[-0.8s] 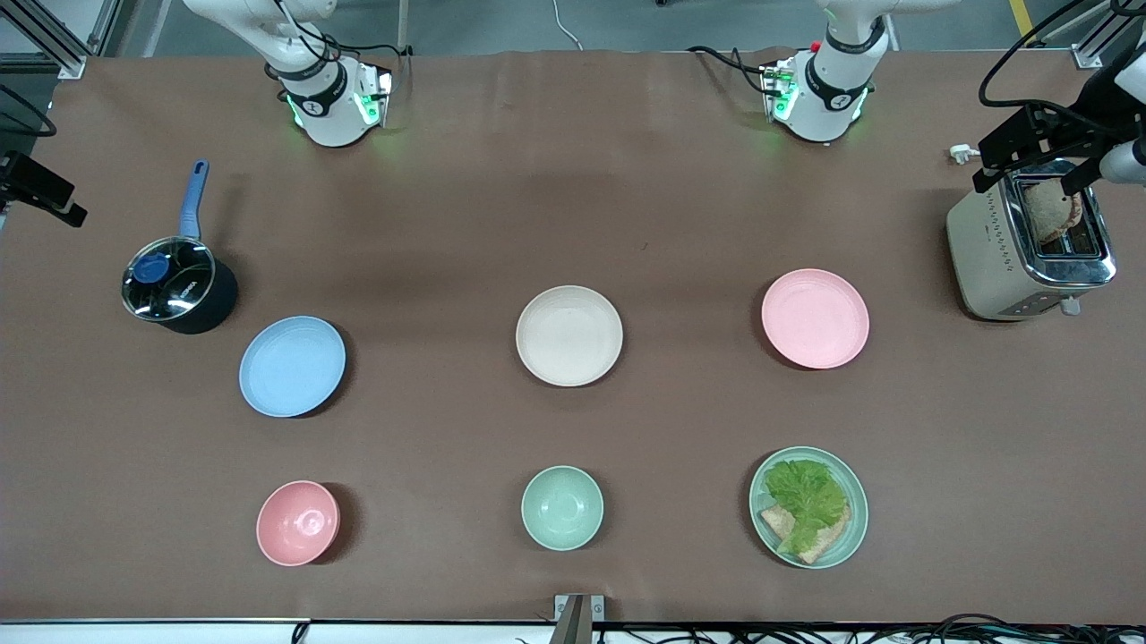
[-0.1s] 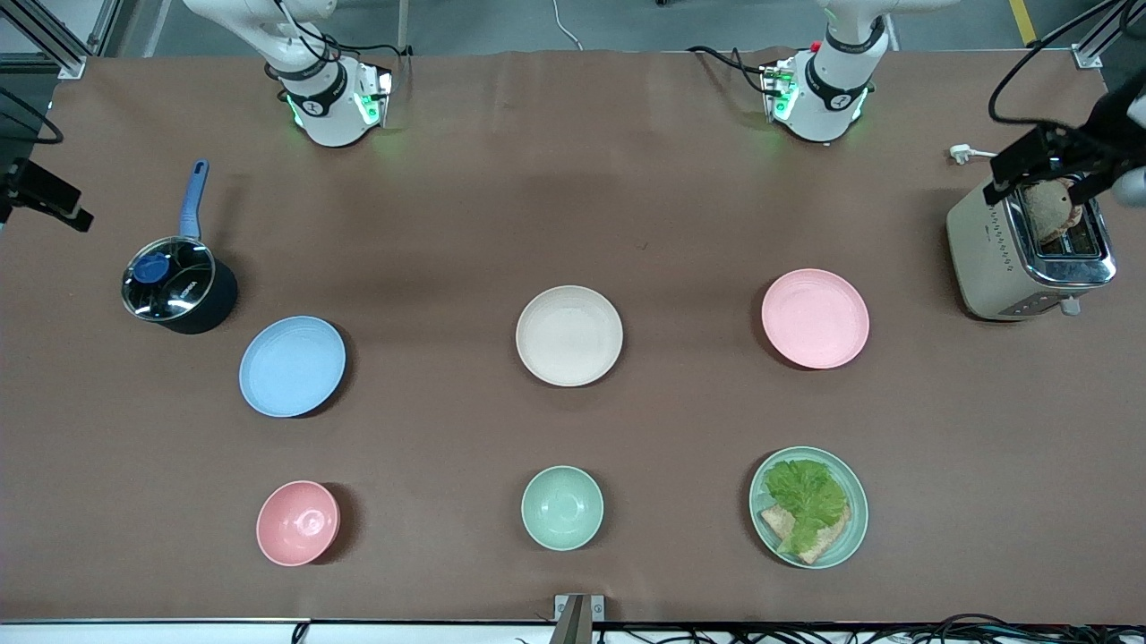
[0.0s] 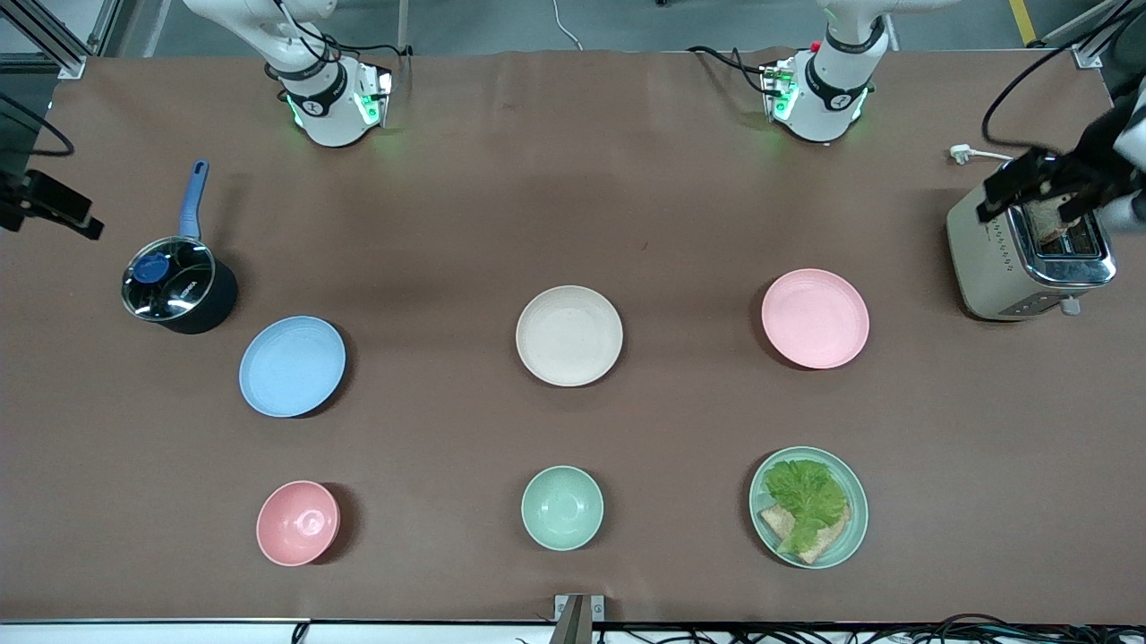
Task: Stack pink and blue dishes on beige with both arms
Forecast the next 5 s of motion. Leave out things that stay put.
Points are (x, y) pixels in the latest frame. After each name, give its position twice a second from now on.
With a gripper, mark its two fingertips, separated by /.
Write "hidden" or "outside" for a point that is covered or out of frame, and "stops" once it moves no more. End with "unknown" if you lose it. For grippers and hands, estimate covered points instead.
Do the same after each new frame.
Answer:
pink plate: (815, 318) (815, 318) (815, 318) (815, 318) (812, 325) (738, 328) (640, 329) (577, 335) stops
blue plate: (292, 367) (292, 367) (292, 367) (292, 367) (292, 367) (280, 363) (265, 357) (293, 356) (412, 345) (521, 315) (544, 316)
robot's left gripper: (980, 219)/(1054, 220) (908, 295)/(959, 304) (863, 319)/(905, 330) (850, 325)/(874, 333) (856, 334)/(858, 335) (806, 332)/(807, 333) (673, 327)/(675, 327) (623, 327)/(627, 326) (621, 324)/(650, 323) (784, 326)/(842, 330) (946, 270)/(1023, 275)
robot's right gripper: (27, 227)/(100, 235) (126, 342)/(185, 344) (205, 383)/(253, 378) (225, 384)/(266, 374) (240, 371)/(273, 362) (251, 369)/(258, 368) (214, 362)/(215, 362) (236, 355)/(237, 355) (351, 341)/(352, 341) (466, 313)/(468, 313) (517, 304)/(519, 304)

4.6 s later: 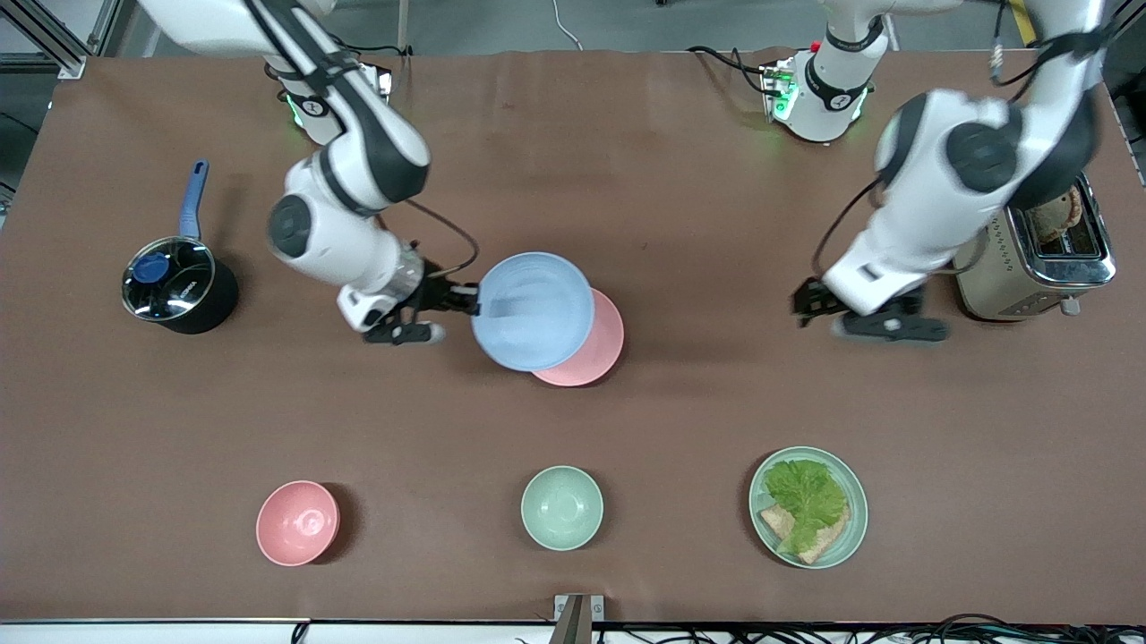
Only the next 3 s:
blue plate: (534, 311) (545, 317) (557, 322) (569, 327) stops
robot's left gripper: (803, 322)/(863, 327) (959, 260)/(1038, 265) (1018, 217)/(1106, 219) (1035, 206)/(1117, 209) stops
robot's right gripper: (476, 310)/(478, 310) (519, 306)/(520, 306) (522, 317)/(524, 317) (509, 324)/(528, 323) (350, 333)/(399, 335) (138, 282)/(193, 300) (8, 218)/(77, 230)

